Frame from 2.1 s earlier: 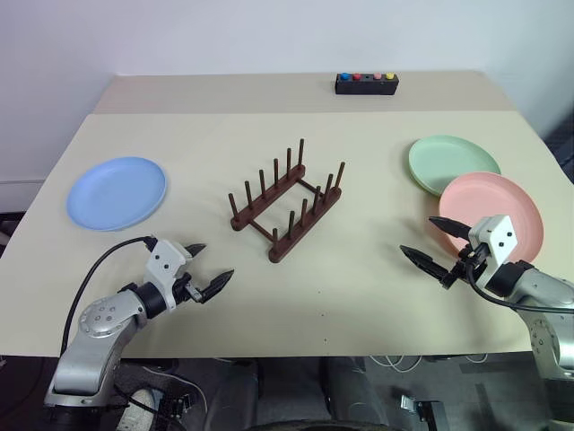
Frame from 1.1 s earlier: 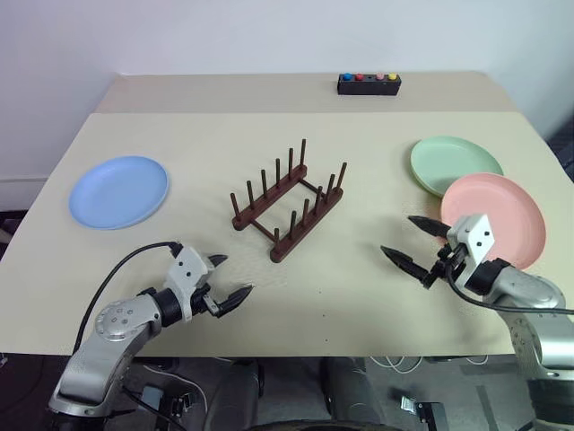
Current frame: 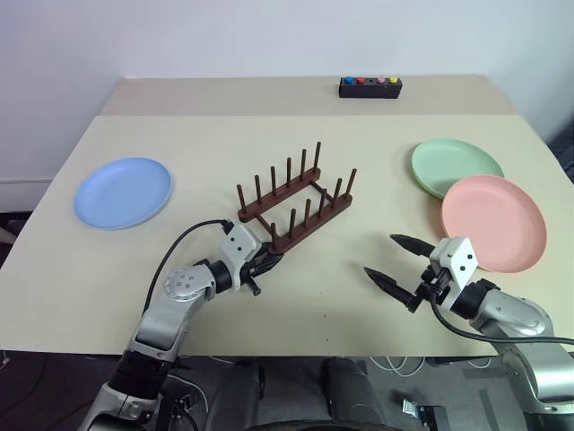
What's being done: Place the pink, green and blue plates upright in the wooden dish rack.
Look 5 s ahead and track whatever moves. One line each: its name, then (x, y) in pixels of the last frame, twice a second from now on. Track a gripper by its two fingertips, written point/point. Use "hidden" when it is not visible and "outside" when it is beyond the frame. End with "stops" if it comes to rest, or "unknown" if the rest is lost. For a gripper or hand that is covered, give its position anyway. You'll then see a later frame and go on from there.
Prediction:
wooden dish rack: (297, 202) (322, 206) (350, 209) (355, 209) (355, 209) (355, 208) (354, 206) (350, 197) (346, 186) stops
left gripper: (277, 245)/(283, 254) (289, 240)/(295, 252) (302, 235)/(307, 249) (305, 227)/(310, 251) (299, 230)/(302, 257) (292, 253)/(294, 257) (305, 246)/(309, 250) (302, 233)/(306, 236) (297, 219)/(300, 222) (306, 239)/(309, 242) (319, 260)/(322, 264)
right gripper: (389, 235)/(363, 267) (388, 240)/(362, 272) (387, 245)/(361, 277) (390, 246)/(363, 277) (393, 249)/(374, 270) (399, 254)/(396, 257) (403, 242)/(399, 245) (398, 228)/(394, 231) (391, 216)/(387, 220) (422, 213)/(402, 229) (463, 213)/(426, 239)

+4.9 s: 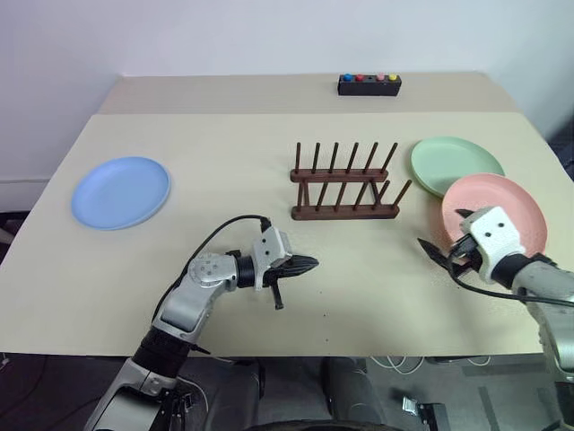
pink plate: (493, 222) (496, 221) (499, 220) (468, 126) (414, 70) (408, 93) (404, 107) (404, 118) (405, 124) (404, 151) (404, 156)
left gripper: (317, 260)/(319, 263) (320, 260)/(323, 264) (322, 260)/(325, 264) (323, 259)/(325, 263) (319, 256)/(322, 260) (314, 255)/(317, 259) (314, 255)/(316, 259) (315, 249)/(317, 252) (319, 233)/(321, 236) stops
right gripper: (455, 210)/(418, 238) (460, 222)/(437, 238) (456, 233)/(451, 238) (440, 158)/(431, 163) (423, 93)/(407, 99) (432, 101)/(415, 104) (428, 110)/(412, 112) (428, 118)/(413, 119) (430, 125)/(415, 125) (433, 126)/(415, 126) (478, 130)/(452, 141)

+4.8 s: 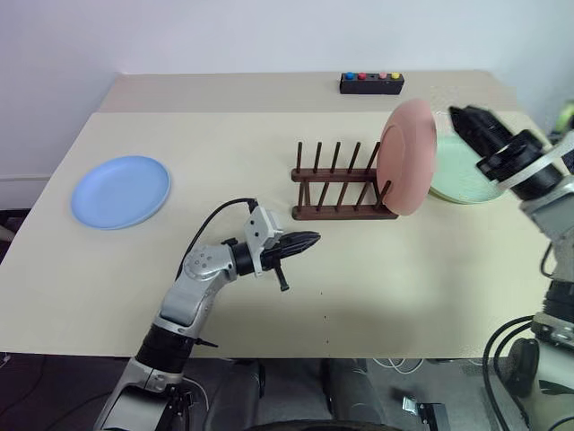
green plate: (457, 169) (457, 169) (475, 161) (495, 153) (476, 67) (393, 36) (344, 91) (356, 113) (356, 125) (357, 145) (358, 154)
left gripper: (318, 233)/(321, 237) (319, 234)/(322, 238) (318, 236)/(320, 239) (317, 237)/(319, 240) (313, 234)/(316, 238) (309, 233)/(311, 237) (305, 237)/(307, 240) (303, 237)/(305, 240) (302, 238)/(305, 241) (302, 237)/(304, 241) (293, 230)/(296, 234)
right gripper: (467, 106)/(449, 108) (494, 167)/(455, 190) (485, 178)/(459, 193) (472, 186)/(463, 191) (447, 112)/(437, 118) (386, 84)/(372, 92) (359, 125)/(343, 131) (371, 131)/(355, 135) (372, 134)/(355, 140) (375, 128)/(352, 143) (384, 103)/(353, 130)

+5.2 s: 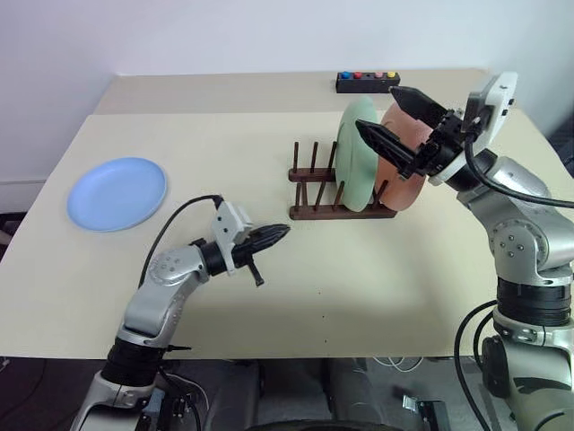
blue plate: (118, 193) (118, 193) (118, 193) (126, 185) (170, 127) (239, 70) (278, 54) (290, 61) (301, 68) (297, 76) (299, 97)
left gripper: (288, 225)/(291, 229) (91, 158)/(141, 154) (43, 197)/(90, 198) (78, 191)/(84, 195) (111, 122)/(117, 122) (170, 50)/(177, 50) (162, 28)/(181, 23) (108, 37)/(147, 27) (54, 46)/(113, 31) (132, 127)/(178, 130) (198, 176)/(233, 194)
right gripper: (389, 88)/(355, 121) (291, 161)/(277, 221) (284, 168)/(272, 226) (290, 169)/(277, 225) (299, 161)/(284, 216) (311, 122)/(293, 176) (313, 116)/(298, 158) (309, 129)/(297, 151) (304, 142)/(296, 144) (295, 136)/(292, 145) (303, 135)/(294, 141)

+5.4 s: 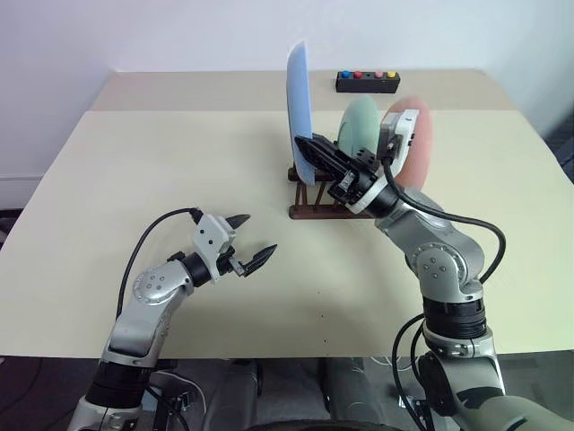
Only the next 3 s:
blue plate: (300, 113) (308, 127) (311, 149) stops
left gripper: (250, 215)/(277, 244) (254, 215)/(281, 245) (256, 215)/(283, 244) (257, 215)/(283, 245) (244, 213)/(273, 241) (239, 217)/(266, 244) (238, 220)/(264, 247)
right gripper: (309, 134)/(295, 137) (316, 137)/(301, 141) (322, 134)/(295, 145) (324, 112)/(291, 139) (376, 115)/(341, 166) (411, 181)/(378, 220) (427, 229)/(397, 255)

